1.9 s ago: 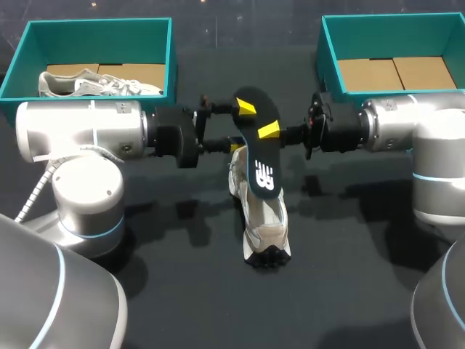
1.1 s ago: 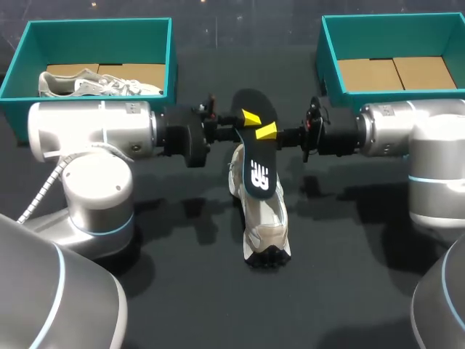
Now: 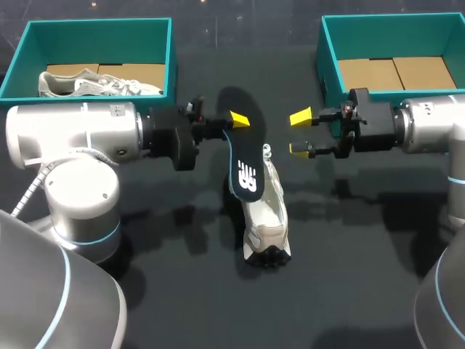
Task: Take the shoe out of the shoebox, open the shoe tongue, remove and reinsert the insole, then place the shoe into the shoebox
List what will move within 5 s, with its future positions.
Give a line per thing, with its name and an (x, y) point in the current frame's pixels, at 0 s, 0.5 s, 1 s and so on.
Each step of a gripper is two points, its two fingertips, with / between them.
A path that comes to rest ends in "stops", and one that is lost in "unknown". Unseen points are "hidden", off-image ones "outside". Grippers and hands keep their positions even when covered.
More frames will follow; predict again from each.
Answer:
black and blue insole: (243, 141) (240, 148) (242, 152) (246, 160) (260, 180) (269, 189) (270, 191) (270, 194) (272, 194) stops
robot's left gripper: (247, 125)/(246, 127) (237, 125)/(236, 127) (255, 144)/(255, 147) (255, 150)/(255, 153) (270, 172)/(269, 175) (278, 190)/(278, 193) (278, 193)/(278, 196) (280, 198)/(280, 201) (277, 200)/(276, 203) stops
robot's right gripper: (290, 123)/(289, 147) (299, 132)/(309, 150) (299, 151)/(321, 153) (308, 168)/(325, 153) (323, 194)/(330, 167) (326, 224)/(324, 189) (319, 227)/(313, 191) (306, 227)/(302, 193) (298, 229)/(294, 197) (295, 229)/(292, 196) (292, 233)/(289, 200)

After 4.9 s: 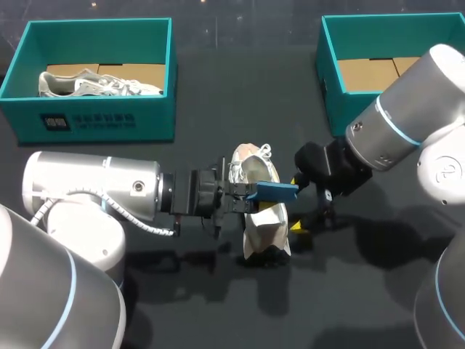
black and blue insole: (274, 194) (277, 195) (284, 193) (286, 193) (281, 193) (271, 195) (268, 198) (265, 201) (264, 203) (265, 204) (265, 206)
robot's left gripper: (276, 200)/(276, 203) (279, 202)/(279, 205) (286, 201)/(286, 204) (288, 201)/(288, 203) (283, 201)/(283, 204) (275, 199)/(275, 202) (273, 201)/(273, 203) (267, 203)/(267, 205) (265, 202)/(265, 204) (269, 198)/(269, 207) (274, 200)/(274, 211)

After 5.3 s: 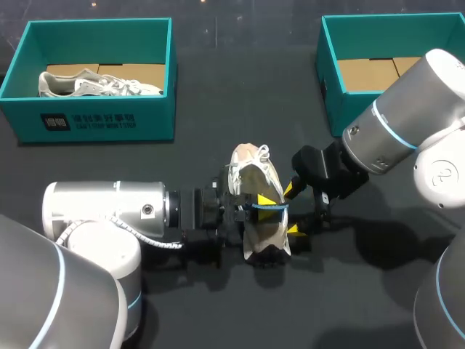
black and blue insole: (266, 206) (263, 199) (263, 197) (264, 198) (264, 194) stops
robot's left gripper: (274, 207)/(274, 210) (271, 204)/(271, 206) (273, 199)/(273, 205) (276, 199)/(277, 212) (275, 202)/(275, 204) (281, 195)/(281, 204) (271, 196)/(271, 209) (268, 201)/(268, 203) (273, 193)/(274, 204) (267, 206)/(267, 209) (269, 202)/(269, 204)

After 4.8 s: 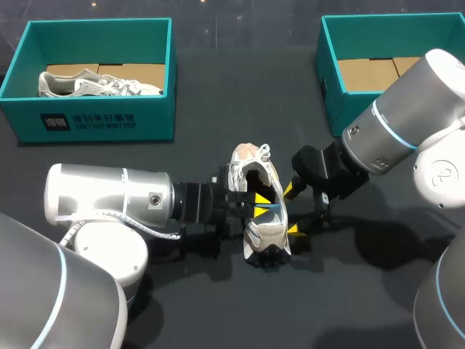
robot's left gripper: (268, 206)/(268, 208) (275, 201)/(274, 208) (268, 212)/(268, 215) (274, 210)/(274, 212) (271, 201)/(270, 215) (261, 203)/(257, 217) (245, 198)/(240, 213) (219, 177)/(211, 191) (194, 172)/(187, 179) (181, 164)/(181, 164) (204, 149)/(204, 149)
robot's right gripper: (290, 235)/(286, 202) (290, 235)/(286, 202) (290, 235)/(286, 202) (290, 235)/(286, 202) (290, 235)/(286, 202) (303, 229)/(300, 197) (342, 220)/(337, 187) (348, 218)/(343, 186) (383, 213)/(380, 181) stops

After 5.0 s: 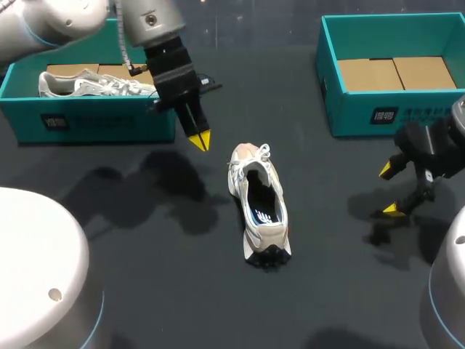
robot's left gripper: (204, 149)/(204, 149) (227, 157)/(227, 157) (242, 172)/(242, 172) (255, 198)/(255, 198) (257, 213)/(257, 213) (257, 216)/(257, 216) (250, 214)/(250, 214) (258, 225)/(258, 225) (253, 217)/(253, 217) (251, 226)/(251, 226) (262, 224)/(262, 224)

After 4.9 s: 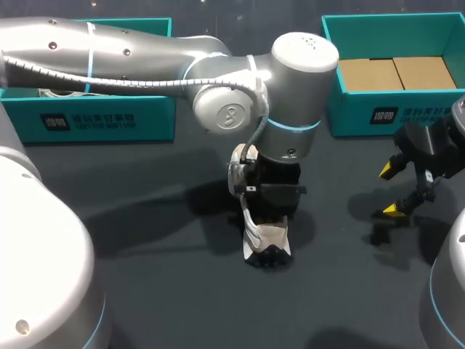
robot's left gripper: (262, 225)/(261, 225) (249, 226)/(249, 226) (261, 228)/(261, 228) (263, 240)/(263, 240) (266, 229)/(266, 229) (252, 222)/(252, 222) (255, 231)/(255, 231) (263, 217)/(263, 217) (266, 209)/(265, 210) (272, 202)/(255, 207) (279, 204)/(253, 209)

